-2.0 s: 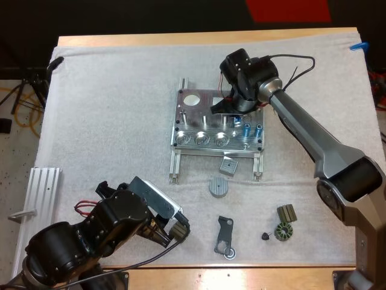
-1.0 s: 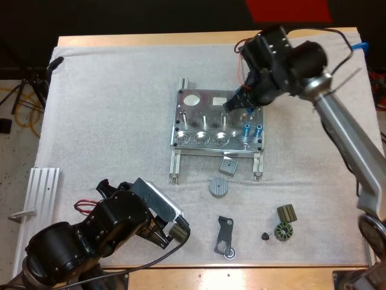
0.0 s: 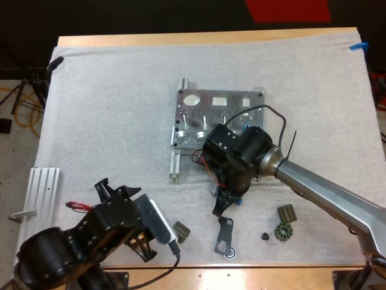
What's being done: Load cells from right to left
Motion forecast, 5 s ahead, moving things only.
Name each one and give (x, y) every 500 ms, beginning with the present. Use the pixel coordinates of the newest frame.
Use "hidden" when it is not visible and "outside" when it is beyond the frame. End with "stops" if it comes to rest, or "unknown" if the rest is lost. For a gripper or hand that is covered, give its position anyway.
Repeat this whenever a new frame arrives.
blue cylindrical battery cell: (235, 196) (220, 201) (213, 208) (213, 208) (213, 208) (213, 208) (213, 208) hidden hidden hidden (212, 218)
flat dark bracket with holes: (224, 235) (224, 235) (224, 235) (224, 235) (224, 235) (224, 235) (224, 235) (224, 235) (224, 235) (224, 239) (223, 243)
robot's left gripper: (147, 205) (144, 207) (145, 205) (151, 207) (168, 221) (189, 224) (213, 215) (217, 212) (213, 202) (212, 207) (210, 217)
robot's right gripper: (227, 191) (221, 195) (215, 190) (239, 201) (255, 202) (275, 206) stops

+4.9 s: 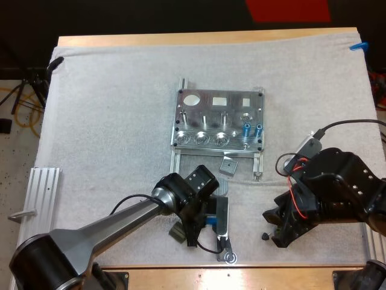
blue cylindrical battery cell: (212, 221) (213, 207) (210, 203) (206, 199) (206, 199) (206, 199) (206, 200) (207, 201) (210, 202) (214, 202) (227, 192)
robot's left gripper: (210, 217) (212, 206) (199, 197) (197, 199) (198, 200) (198, 200) (199, 201) (199, 201) (199, 201) (196, 202) (183, 195)
robot's right gripper: (275, 206) (278, 202) (252, 207) (234, 201) (227, 193) (221, 192) (220, 193) (219, 193) (221, 195) (228, 194) (240, 186)

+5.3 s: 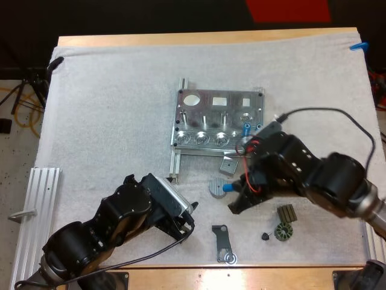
robot's right gripper: (241, 179) (234, 152) (240, 129) (234, 130) (231, 123) stops

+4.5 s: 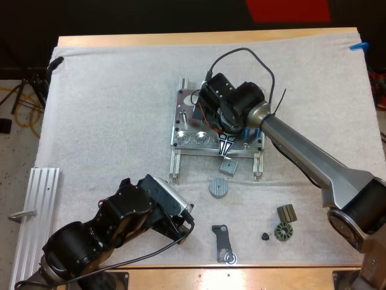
robot's left gripper: (179, 197) (179, 197) (179, 197) (179, 197) (179, 190) (170, 166) (137, 143) (107, 162) (78, 214) (65, 237) (83, 224)
robot's right gripper: (231, 122) (231, 123) (229, 119) (235, 109) (262, 115) (316, 101) (365, 150) outside outside outside (385, 220)

